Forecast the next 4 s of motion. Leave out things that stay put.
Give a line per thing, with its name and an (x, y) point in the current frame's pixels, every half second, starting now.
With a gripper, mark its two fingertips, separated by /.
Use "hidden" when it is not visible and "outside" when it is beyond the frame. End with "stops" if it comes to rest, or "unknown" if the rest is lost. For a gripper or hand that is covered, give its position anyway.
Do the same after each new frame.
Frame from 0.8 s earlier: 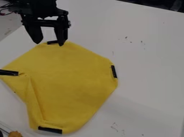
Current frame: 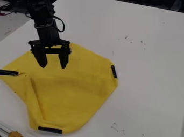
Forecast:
yellow cloth with black tape strips: (62, 85) (62, 85) (64, 84) (78, 81) (94, 78) (108, 80) (111, 80) stops
black robot gripper: (43, 67)/(64, 68) (55, 75)/(74, 76) (61, 76)/(80, 77) (75, 73)/(94, 75) (90, 71)/(110, 73) (104, 72)/(123, 75) (105, 71)/(125, 75) (95, 58)/(117, 61) (85, 45)/(108, 47)

